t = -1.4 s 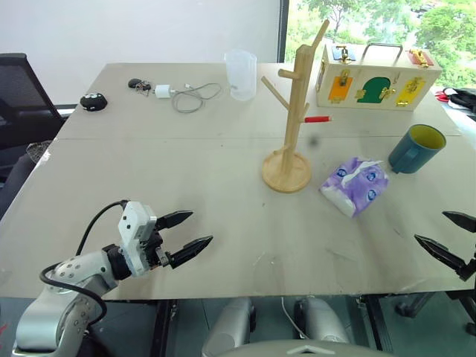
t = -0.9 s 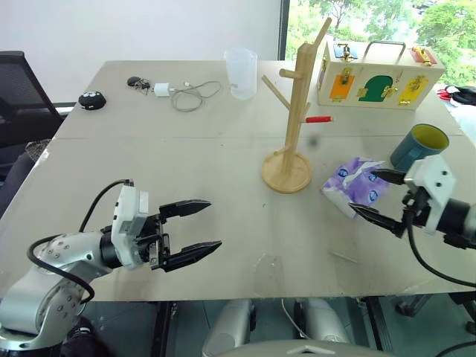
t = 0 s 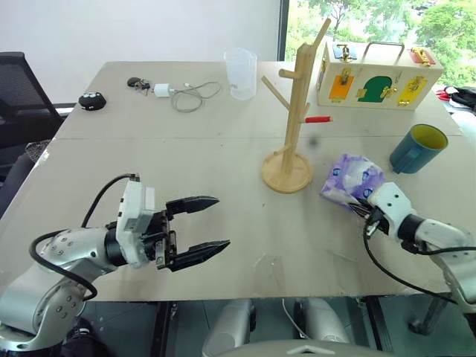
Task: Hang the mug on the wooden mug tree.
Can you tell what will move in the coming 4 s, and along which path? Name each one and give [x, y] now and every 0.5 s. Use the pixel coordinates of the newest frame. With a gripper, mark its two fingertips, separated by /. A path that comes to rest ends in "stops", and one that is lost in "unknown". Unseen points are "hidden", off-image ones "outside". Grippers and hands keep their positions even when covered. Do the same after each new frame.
purple tissue pack: [353, 182] [433, 193] [445, 199] [451, 204] [447, 200] [445, 200] [442, 199] [445, 202] hidden
teal mug with yellow interior: [419, 149] [408, 145] [409, 145] [416, 147] [412, 146] [411, 148] [390, 120] [336, 107] [321, 134]
left gripper: [219, 200]/[231, 242] [245, 199]/[251, 243] [251, 195]/[259, 238] [245, 193]/[256, 235] [238, 189]/[251, 231] [234, 187]/[248, 229] [224, 183]/[241, 223] [214, 185]/[231, 222] [210, 180]/[231, 215]
right gripper: [356, 198]/[348, 204] [439, 209]/[429, 213] [453, 183]/[429, 199] [405, 174]/[379, 184] [402, 164]/[373, 174] [396, 159]/[376, 166] [374, 140]/[355, 145] [322, 135]/[304, 143] [312, 146]/[286, 164]

